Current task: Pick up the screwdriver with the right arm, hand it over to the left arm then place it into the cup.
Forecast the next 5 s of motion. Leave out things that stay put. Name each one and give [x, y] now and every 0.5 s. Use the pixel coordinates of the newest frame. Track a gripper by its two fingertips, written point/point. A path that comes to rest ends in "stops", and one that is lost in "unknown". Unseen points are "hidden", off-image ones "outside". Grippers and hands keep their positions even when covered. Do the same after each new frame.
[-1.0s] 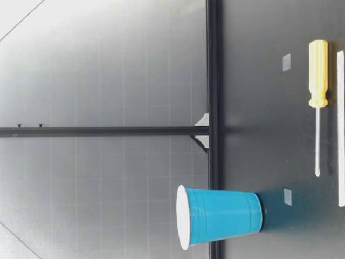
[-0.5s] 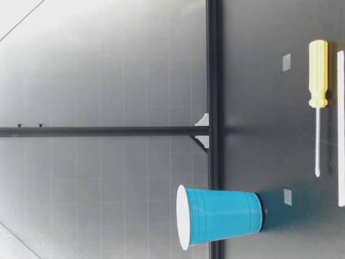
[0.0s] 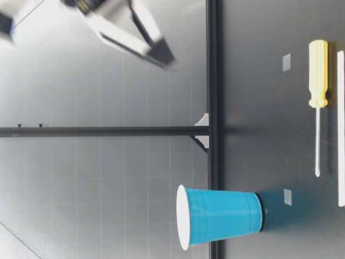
yellow-handled screwdriver: [318, 103] [318, 103] [318, 103] [318, 103] [315, 103] [222, 110] [132, 128] [101, 167] [94, 176] [105, 189] [128, 208]
robot's left gripper: outside outside outside outside outside outside [76, 213]/[60, 229] [64, 190]/[48, 197] [58, 193]/[57, 193] [67, 199]/[66, 200] [91, 222]/[91, 222]
robot's right gripper: [169, 63]/[164, 65] [263, 92]/[243, 92] [308, 93]/[281, 92] [321, 91]/[299, 91] [309, 93]/[304, 93] [222, 96]/[221, 95] [117, 127]/[119, 126] [103, 164]/[105, 162] [100, 167]/[102, 165] [92, 172]/[105, 158] [8, 97]/[39, 99]

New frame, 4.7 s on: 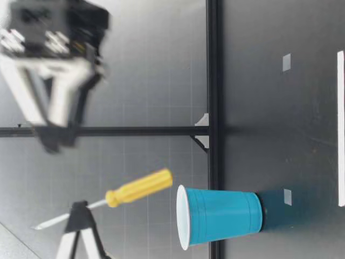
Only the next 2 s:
yellow-handled screwdriver: [112, 197] [138, 215] [162, 224] [186, 229] [209, 234]
robot's left gripper: [79, 212]/[78, 212] [104, 228]/[104, 227] [131, 227]/[133, 222] [122, 231]/[123, 217] [81, 226]/[74, 231]
robot's right gripper: [52, 146]/[73, 137] [2, 86]/[35, 90] [5, 85]/[37, 90] [7, 85]/[39, 89] [18, 83]/[47, 87]

